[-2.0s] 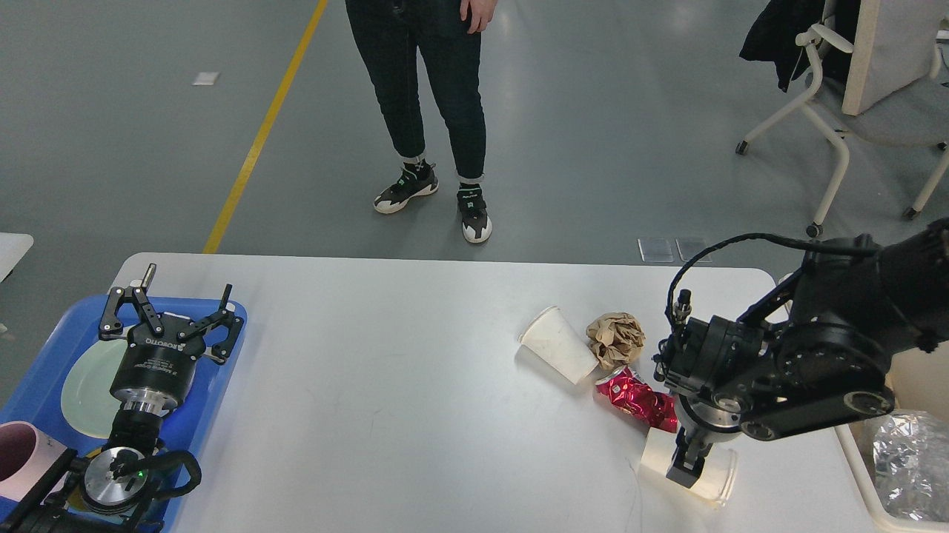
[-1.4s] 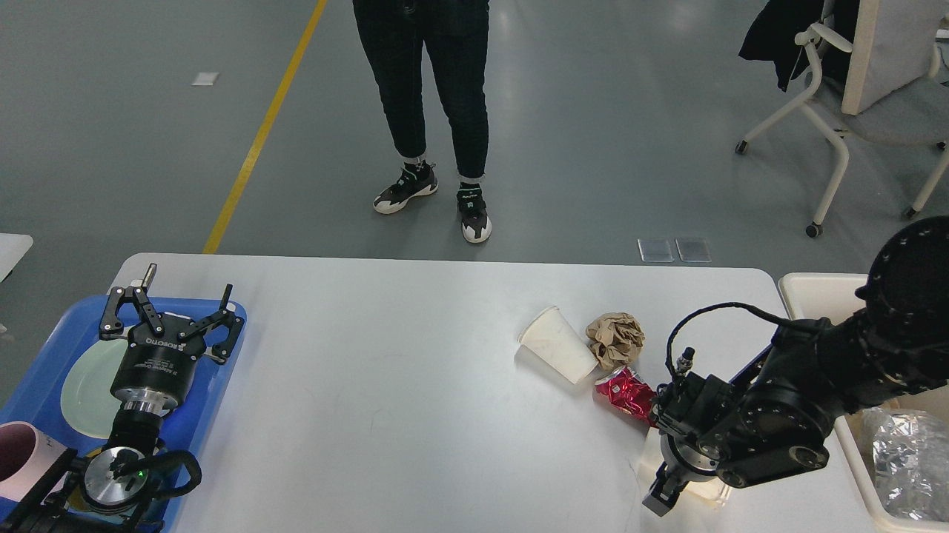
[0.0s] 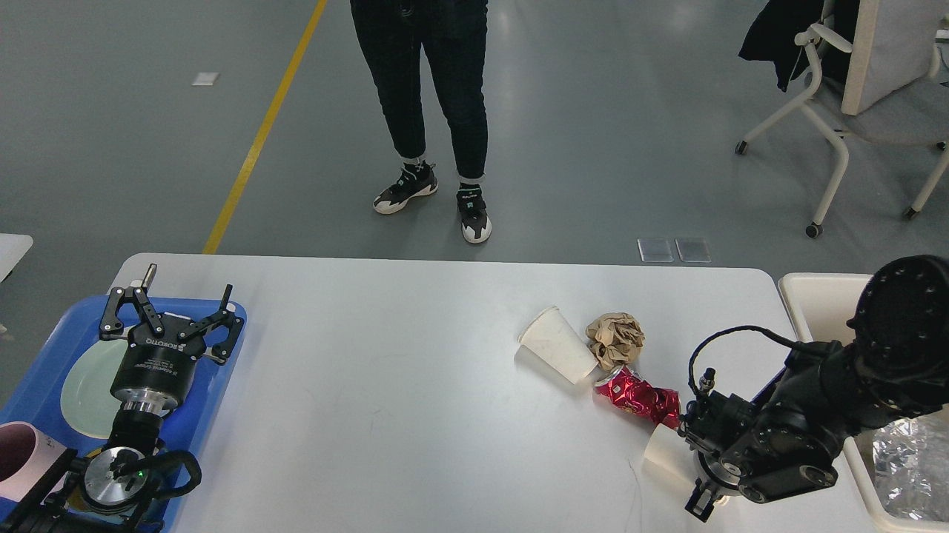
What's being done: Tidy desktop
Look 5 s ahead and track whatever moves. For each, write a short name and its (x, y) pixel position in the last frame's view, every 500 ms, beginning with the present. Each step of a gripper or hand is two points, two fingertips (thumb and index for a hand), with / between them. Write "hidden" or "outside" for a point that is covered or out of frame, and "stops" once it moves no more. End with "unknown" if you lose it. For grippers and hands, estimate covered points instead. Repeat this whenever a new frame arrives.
white paper cup: (687, 468) (692, 472) (728, 433) (775, 340) hidden hidden hidden hidden (904, 478) stops
robot's right gripper: (716, 482)/(716, 482) (719, 495)/(719, 495) (738, 464)/(738, 464) (765, 371)/(765, 371) (858, 347)/(858, 347) outside (948, 462)/(948, 462) (898, 462)/(947, 484) (887, 448)/outside (915, 444)/outside (892, 344)/outside

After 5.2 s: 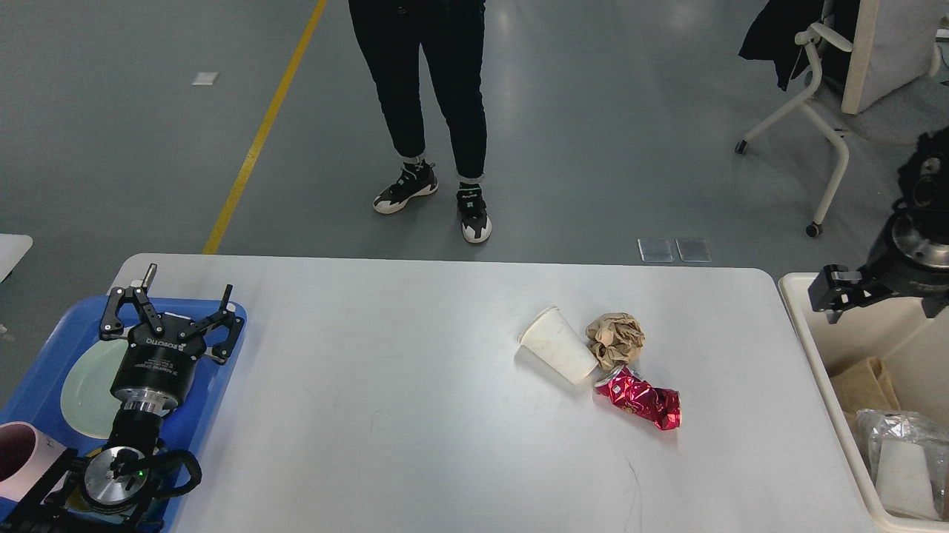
white paper cup: (559, 346) (559, 346) (559, 346) (559, 346) (559, 346) (559, 346) (557, 348) (552, 352) (563, 340) (659, 319) (822, 312)
human hand: outside outside outside outside outside outside (495, 0)/(501, 6) (470, 2)/(479, 11) (456, 3)/(455, 12) (438, 15)/(441, 30) (528, 8)/(531, 18)
robot's right gripper: (830, 316)/(918, 307) (671, 297)/(756, 266) (618, 340)/(692, 314) (533, 334)/(591, 319) (517, 351)/(563, 329) (536, 356)/(580, 333) (541, 355)/(568, 342) (550, 361)/(550, 361) (555, 344)/(555, 344) (666, 326)/(666, 326) (806, 323)/(806, 323)

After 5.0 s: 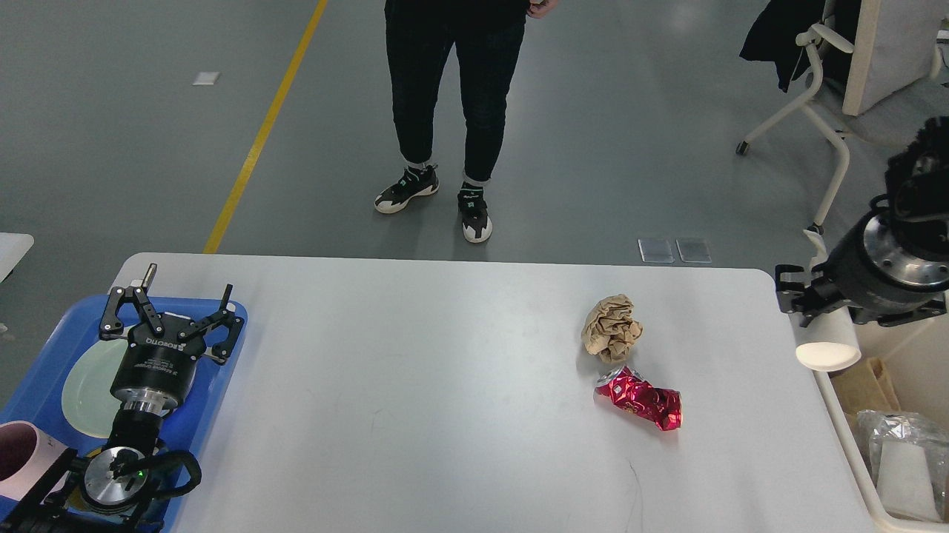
white paper cup: (823, 312) (945, 405) hidden (936, 455) (923, 461) (898, 477) stops
human hand: (529, 7)/(532, 18) outside outside outside outside outside (516, 33)/(525, 39) (527, 47)/(534, 54) (540, 13)/(544, 19) (537, 9)/(542, 15) (529, 18)/(533, 24)
robot's right gripper: (808, 323)/(808, 323) outside outside (904, 459)/outside (893, 456)/outside (891, 438)/outside (914, 328)/outside (750, 295)/(838, 276) (659, 317)/(738, 291) (635, 326)/(686, 285) (639, 402)/(678, 363)

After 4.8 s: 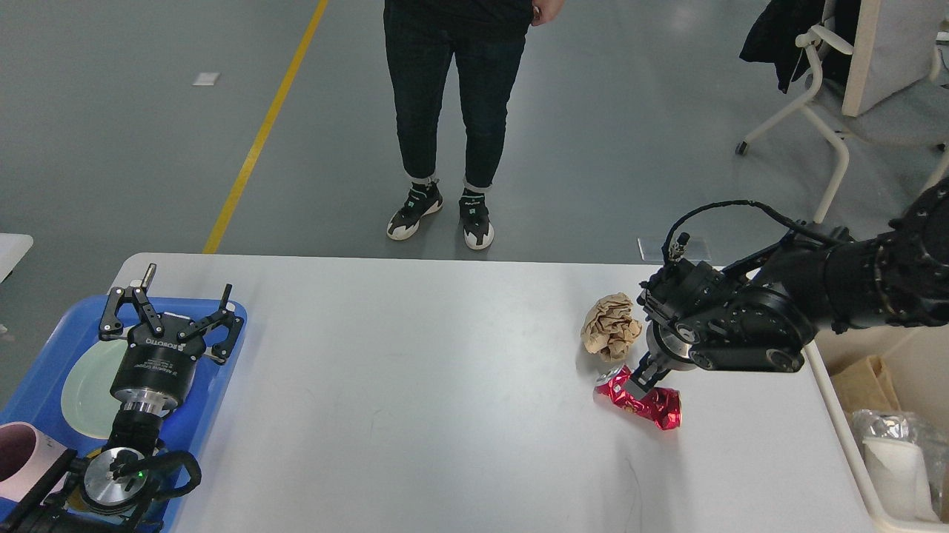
crushed red can: (639, 398) (639, 399) (639, 401) (645, 407) (684, 392) (728, 373) (783, 357) (859, 397) (926, 442) (933, 465) (915, 483)
human hand: (532, 19)/(537, 25) (523, 16)/(527, 23) (516, 15)/(519, 22) (510, 14)/(513, 21) (506, 10)/(509, 16) (503, 5)/(507, 11) (500, 1)/(504, 6) outside (482, 1)/(488, 7) (478, 5)/(484, 10) (473, 10)/(479, 16)
robot's right gripper: (642, 382)/(681, 339) (626, 424)/(664, 386) (627, 416)/(654, 391) (641, 409)/(641, 409) (647, 413)/(647, 413) (675, 374)/(675, 374) (762, 351)/(762, 351) (872, 342)/(872, 342) outside (935, 466)/(935, 466) (893, 445)/outside

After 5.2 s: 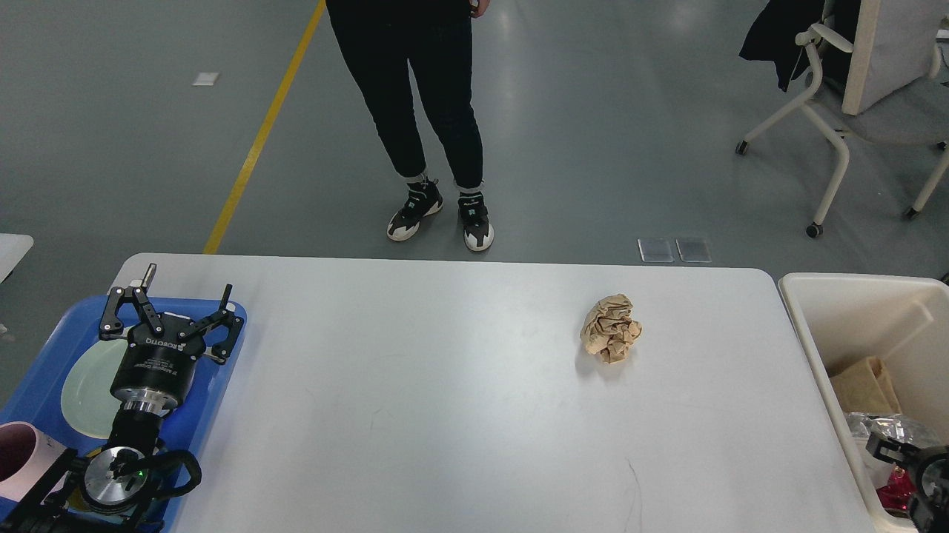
crushed red can: (908, 490) (943, 514) hidden hidden hidden hidden hidden hidden hidden hidden hidden
human hand: (472, 12)/(477, 18) (473, 7)/(477, 13) (479, 17)/(482, 25) (485, 27)/(487, 36) (493, 36)/(497, 43) (497, 40)/(501, 47) stops
robot's right gripper: (891, 443)/outside (911, 411)/outside (827, 308)/(908, 308) (746, 306)/(836, 282) (696, 285)/(783, 272) (602, 272)/(663, 274) (592, 303)/(644, 315) (583, 299)/(636, 310) (583, 312)/(630, 322) (613, 332)/(613, 332) (614, 336)/(614, 336)

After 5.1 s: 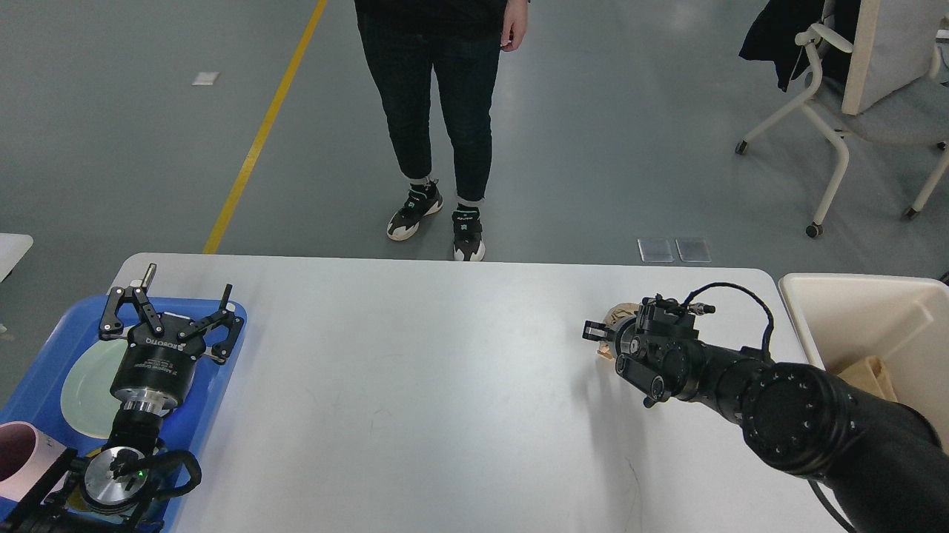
crumpled brown paper ball: (624, 333) (659, 317) (757, 324) (789, 327) hidden hidden (926, 461) (925, 468) (932, 496) (942, 497) (942, 497)
human hand: (501, 44)/(507, 52) (511, 52)/(517, 59) (516, 67)/(524, 75) (507, 76)/(515, 84) (469, 75)/(477, 83) (388, 77)/(399, 88) (322, 98)/(335, 110) (242, 138)/(254, 153) (225, 142)/(237, 157) (210, 122)/(226, 135) (184, 104)/(200, 117)
robot's right gripper: (614, 333)/(614, 333) (647, 316)/(647, 316) (763, 315)/(763, 315) (812, 314)/(812, 314) outside (946, 449)/(946, 449) (915, 471)/(915, 471) (900, 446)/outside (908, 442)/outside (935, 252)/(927, 309) (819, 179)/(769, 224)

